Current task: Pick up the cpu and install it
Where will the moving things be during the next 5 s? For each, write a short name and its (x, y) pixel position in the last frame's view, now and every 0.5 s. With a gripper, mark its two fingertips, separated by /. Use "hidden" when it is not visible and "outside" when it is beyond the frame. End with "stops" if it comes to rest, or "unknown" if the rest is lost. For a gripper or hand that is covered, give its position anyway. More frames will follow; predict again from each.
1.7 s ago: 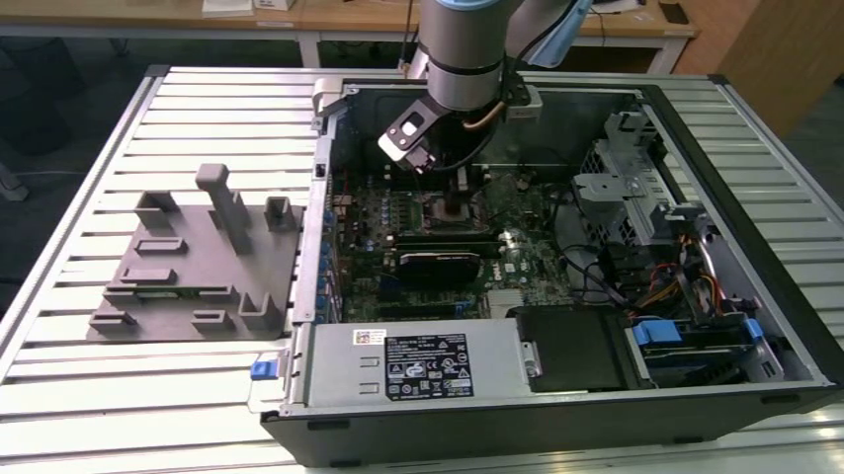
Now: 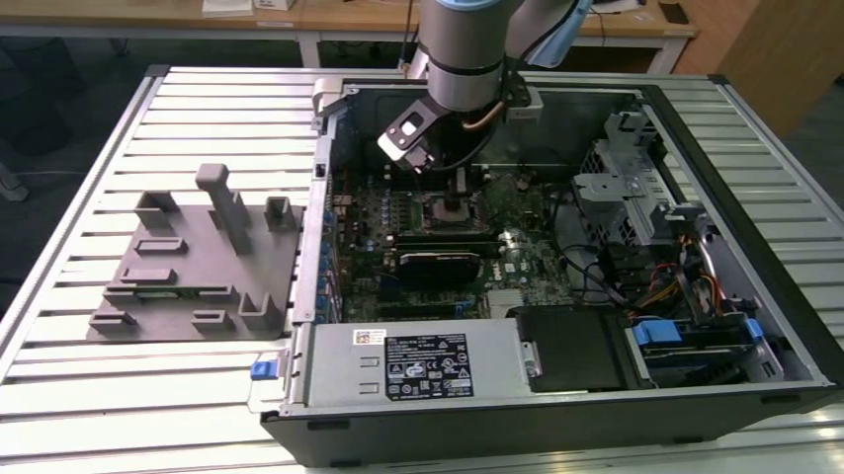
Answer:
gripper: (450, 211)/(450, 211) (450, 213)/(450, 213) (448, 214)/(448, 214) (448, 215)/(448, 215) (448, 216)/(448, 215) (448, 216)/(448, 216) (448, 216)/(448, 216) (448, 214)/(448, 214) (449, 209)/(449, 208) (450, 200)/(450, 200) (452, 192)/(452, 192)

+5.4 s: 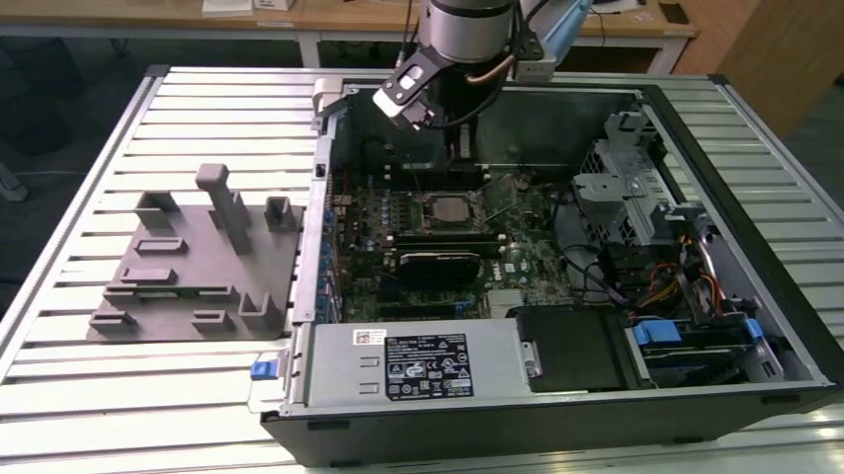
gripper: (453, 186)/(453, 186) (453, 184)/(453, 184) (453, 183)/(453, 183) (455, 183)/(455, 183) (457, 183)/(457, 183) (458, 183)/(458, 183) (461, 183)/(461, 183) (463, 183)/(463, 183) (468, 183)/(468, 183) (472, 183)/(472, 183) (475, 183)/(475, 183)

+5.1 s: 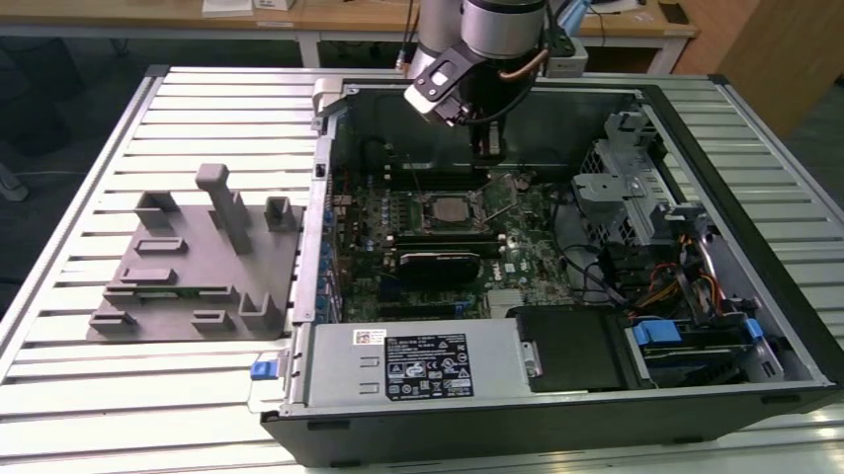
gripper: (476, 183)/(476, 183) (481, 183)/(481, 183) (485, 183)/(485, 183) (489, 183)/(489, 183) (493, 183)/(493, 183) (497, 183)/(496, 182) (500, 183)/(500, 182) (503, 183)/(503, 182) (508, 183)/(508, 182) (515, 183)/(514, 182) (520, 183)/(519, 183)

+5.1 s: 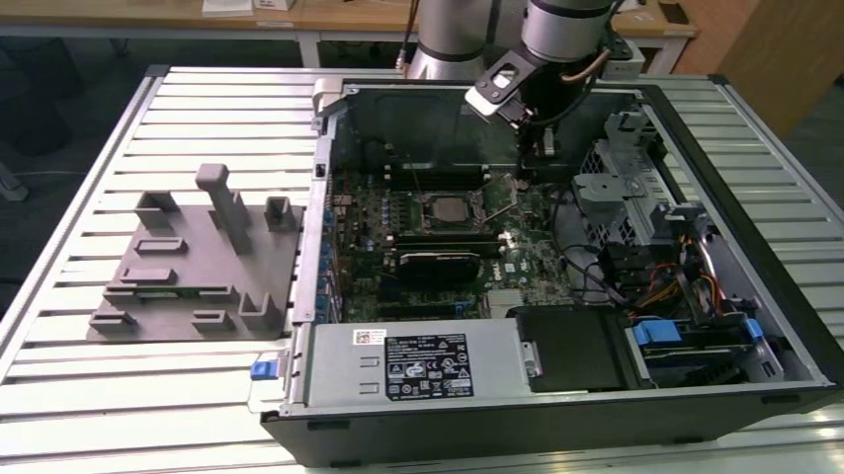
gripper: (520, 183)/(520, 183) (523, 185)/(523, 185) (526, 187)/(526, 187) (526, 189)/(526, 189) (526, 190)/(526, 190) (526, 191)/(526, 191) (524, 196)/(524, 195) (523, 200)/(523, 200) stops

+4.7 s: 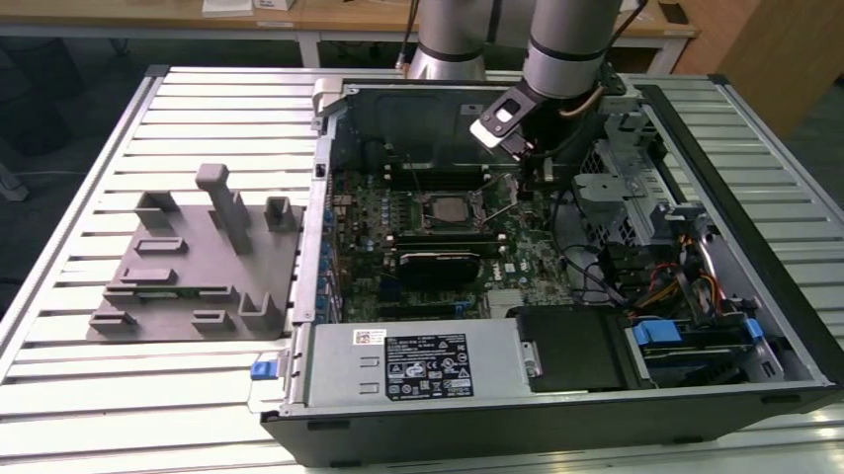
metal CPU socket retention frame: (497, 196) (495, 196) (494, 196) (492, 195) (490, 195) (487, 195) (484, 194) stops
gripper: (521, 203)/(521, 203) (519, 203)/(519, 203) (514, 203)/(514, 203) (511, 203)/(511, 203) (506, 204)/(506, 203) (501, 204)/(501, 203) (496, 204)/(496, 203) stops

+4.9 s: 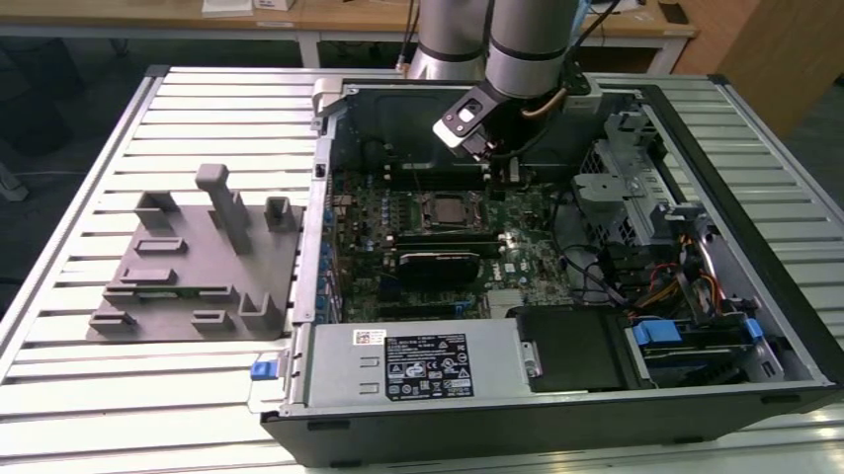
metal CPU socket retention frame: (481, 194) (477, 194) (463, 202) (452, 208) stops
gripper: (494, 204)/(494, 203) (491, 204)/(491, 203) (479, 204)/(479, 204) (472, 206)/(472, 205) (467, 207)/(467, 206) (464, 207)/(464, 207) (461, 208)/(461, 207) (457, 209)/(457, 209) (451, 209)/(451, 209) stops

